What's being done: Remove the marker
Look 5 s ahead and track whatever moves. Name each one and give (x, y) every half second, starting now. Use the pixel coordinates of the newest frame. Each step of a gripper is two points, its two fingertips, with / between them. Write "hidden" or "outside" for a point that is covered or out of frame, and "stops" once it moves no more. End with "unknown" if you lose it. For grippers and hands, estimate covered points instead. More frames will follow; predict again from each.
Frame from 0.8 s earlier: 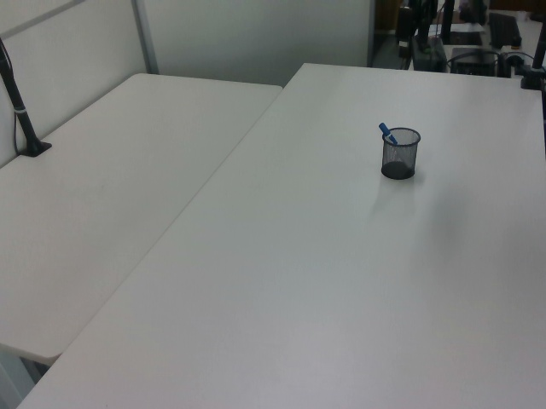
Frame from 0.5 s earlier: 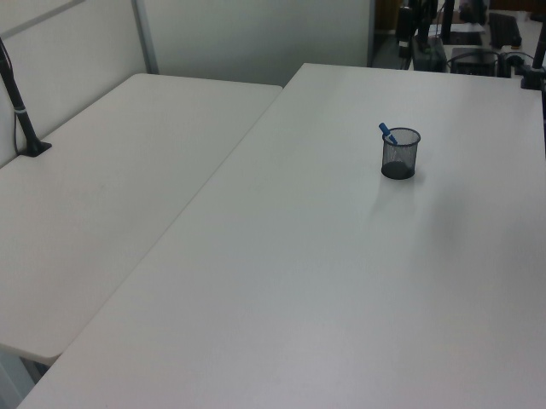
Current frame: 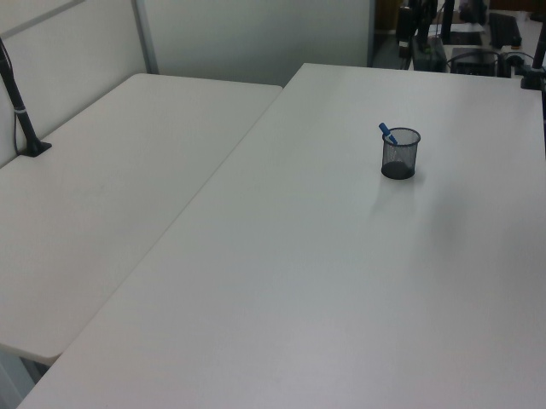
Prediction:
blue and white marker: (396, 147) (396, 147) (396, 147) (396, 147) (396, 147) (397, 146) (397, 132) (398, 97) (392, 117) (387, 167) (382, 204)
gripper: (420, 43)/(404, 57) (420, 48)/(416, 64) (404, 74)/(400, 93) (394, 102)/(390, 119) (387, 119)/(383, 132) (384, 127)/(383, 131) (383, 118)/(381, 122) (387, 63)/(385, 66) (380, 90)/(378, 93) (372, 147)/(369, 150) (361, 186)/(358, 189)

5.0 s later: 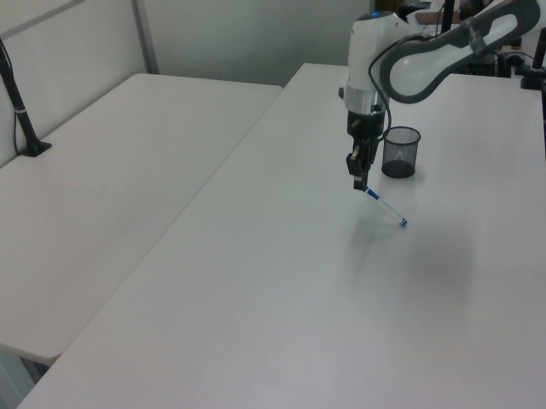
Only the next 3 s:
blue and white marker: (382, 204) (379, 213) stops
gripper: (362, 184)/(360, 187) (353, 202)/(351, 206) (356, 193)/(345, 209) (364, 147)/(349, 165) (400, 91)/(382, 108) (423, 60)/(404, 75) unknown

